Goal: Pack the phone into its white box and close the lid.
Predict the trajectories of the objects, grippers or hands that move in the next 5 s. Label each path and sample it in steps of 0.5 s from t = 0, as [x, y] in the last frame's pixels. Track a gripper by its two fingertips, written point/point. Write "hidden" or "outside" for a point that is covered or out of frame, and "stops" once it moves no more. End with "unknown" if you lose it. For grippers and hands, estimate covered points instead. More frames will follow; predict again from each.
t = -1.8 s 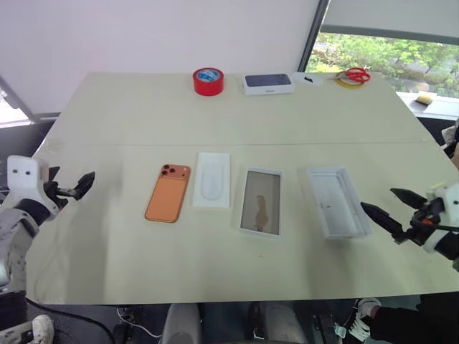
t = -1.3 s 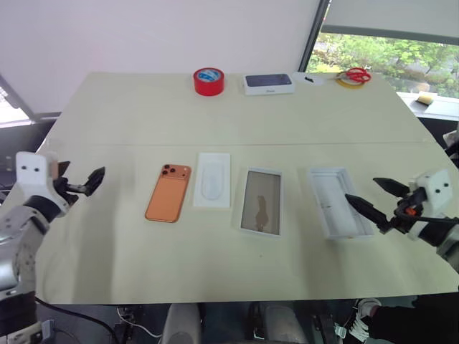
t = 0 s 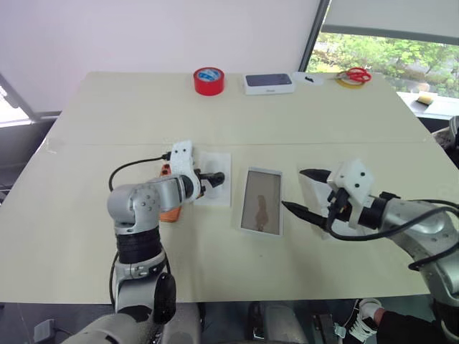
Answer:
white insert tray: [212, 180] [222, 180] [221, 180] [209, 165] [213, 159] [217, 152] [236, 174] [241, 188] [242, 193] stops
white box base with brown interior: [262, 202] [262, 202] [262, 202] [262, 202] [253, 199] [244, 195] stops
left gripper: [224, 176]/[202, 190] [215, 177]/[204, 186] [213, 183]/[209, 184] [197, 162]/[196, 167] [201, 157]/[199, 161] [204, 152]/[202, 155] [223, 171]/[221, 177] [233, 178]/[230, 185] [210, 172]/[201, 177] [189, 174]/[173, 181] [181, 187]/[160, 196]
right gripper: [282, 202]/[300, 172] [276, 211]/[292, 179] [270, 233]/[279, 199] [249, 242]/[261, 209] [248, 232]/[256, 201] [246, 223]/[251, 192] [266, 208]/[274, 180] [270, 204]/[280, 176] [260, 190]/[265, 178] [236, 188]/[238, 185] [207, 198]/[208, 195]

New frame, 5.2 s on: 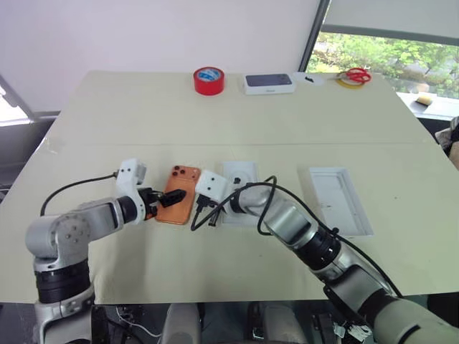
white insert tray: [242, 193] [242, 193] [238, 193] [237, 193] [242, 193] [245, 193] [245, 193] [245, 193] [245, 193] [245, 193] [252, 195]
white box base with brown interior: [242, 194] [242, 194] [238, 195] [237, 195] [242, 194] [246, 195] [246, 195] [246, 195] [246, 195] [246, 195] [253, 197]
orange phone: [178, 195] [186, 193] [184, 194] [183, 194] [199, 179] [225, 181] [244, 190] [245, 191] [245, 193] [245, 193] [252, 195]
left gripper: [186, 192]/[164, 201] [200, 199]/[179, 206] [194, 195]/[183, 201] [188, 197]/[184, 201] [200, 179]/[197, 183] [227, 181]/[223, 186] [245, 188]/[241, 193] [247, 181]/[235, 190] [225, 186]/[221, 190] [213, 189]/[211, 192] [233, 201]/[232, 204]
right gripper: [202, 200]/[203, 197] [203, 200]/[204, 197] [201, 201]/[202, 198] [202, 201]/[202, 199] [231, 189]/[233, 187] [265, 196]/[267, 194] [277, 196]/[278, 194] [278, 193]/[280, 191] [278, 190]/[280, 188] [273, 193]/[275, 190] [271, 196]/[272, 193]

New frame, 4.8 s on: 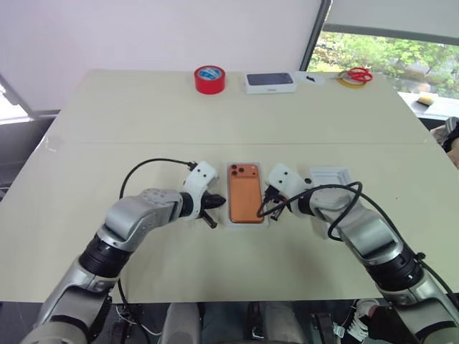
white insert tray: [245, 193] [263, 198] [280, 203] [291, 206] [289, 207] [289, 212] [296, 215] [302, 216] stops
white box base with brown interior: [246, 195] [263, 200] [280, 204] [291, 207] [289, 209] [289, 213] [296, 217] [303, 216] stops
orange phone: [245, 193] [263, 198] [280, 203] [291, 206] [289, 208] [289, 213] [296, 216] [302, 216] stops
white box lid with orange phone picture: [339, 203] [341, 203] [343, 204] [344, 204] [344, 204] [344, 204] [344, 204] [347, 203] [350, 203] [352, 202] [349, 201]
left gripper: [226, 199]/[224, 201] [244, 205]/[242, 207] [262, 210]/[260, 212] [272, 212]/[271, 214] [269, 211]/[267, 213] [268, 213]/[266, 215] [274, 211]/[272, 213] [276, 212]/[275, 214] [264, 205]/[263, 207] [252, 197]/[252, 199] [250, 200]/[250, 202]
right gripper: [266, 196]/[267, 193] [279, 196]/[280, 193] [292, 196]/[293, 193] [302, 197]/[303, 195] [306, 203]/[307, 201] [310, 214]/[311, 212] [317, 224]/[318, 222] [323, 218]/[325, 215] [325, 211]/[334, 207] [326, 204]/[344, 198] [320, 203]/[330, 203]

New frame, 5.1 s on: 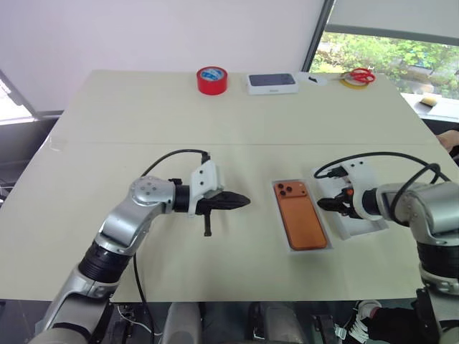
white box lid with orange phone picture: [348, 201] [356, 184] [277, 161] [260, 206] [284, 209] [285, 220] [286, 223] [291, 219] [300, 213] stops
left gripper: [250, 201]/[250, 203] [249, 199]/[248, 201] [227, 181]/[226, 183] [239, 190]/[238, 192] [273, 202]/[271, 204] [277, 194]/[275, 197] [255, 221]/[253, 223] [261, 222]/[260, 224] [273, 208]/[272, 210] [277, 206]/[276, 208] [271, 198]/[270, 200]
right gripper: [317, 203]/[324, 204] [332, 187]/[336, 188] [265, 163]/[268, 164] [253, 199]/[258, 199] [307, 185]/[320, 182] [333, 186]/[339, 183] [321, 191]/[324, 189] [317, 197]/[319, 195] [319, 203]/[321, 201] [320, 204]/[322, 202] [329, 204]/[331, 202]

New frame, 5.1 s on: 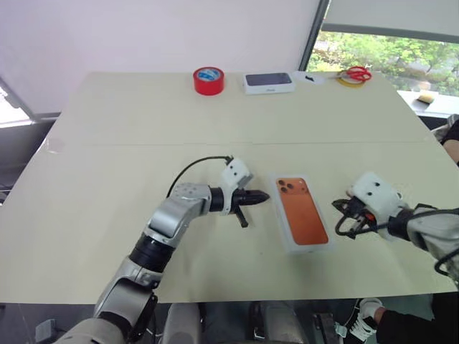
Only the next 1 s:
left gripper: [270, 196]/[268, 198] [278, 194]/[276, 196] [220, 162]/[219, 164]
right gripper: [331, 204]/[333, 202] [319, 236]/[321, 234] [347, 180]/[349, 178]

